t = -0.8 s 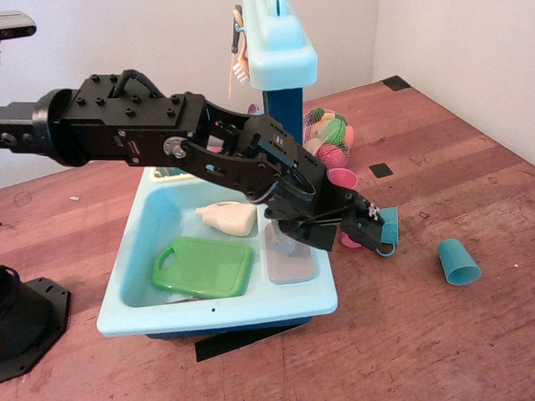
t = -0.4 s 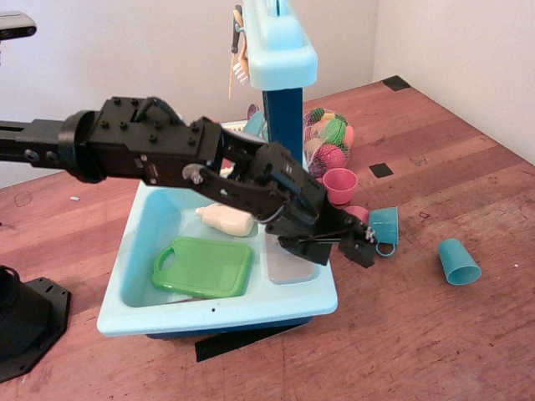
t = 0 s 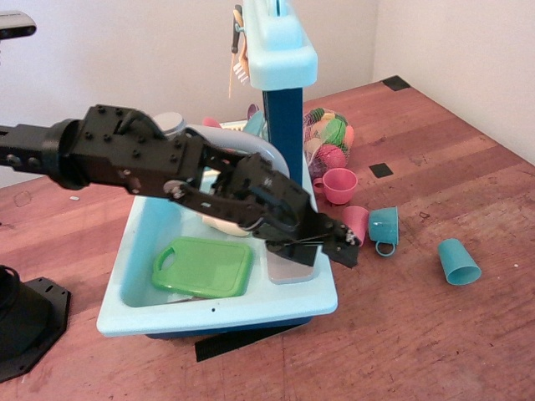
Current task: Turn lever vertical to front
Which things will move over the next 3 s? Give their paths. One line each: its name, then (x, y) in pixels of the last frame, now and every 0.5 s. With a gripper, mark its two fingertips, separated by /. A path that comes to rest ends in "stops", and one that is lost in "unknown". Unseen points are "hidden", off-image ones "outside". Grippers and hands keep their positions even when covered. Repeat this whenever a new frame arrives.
black robot gripper: (355, 258)/(313, 259) (327, 232)/(289, 239) (300, 215)/(268, 226) (295, 230)/(267, 242) (253, 252)/(227, 261) (237, 261)/(212, 270) (221, 270)/(197, 279)

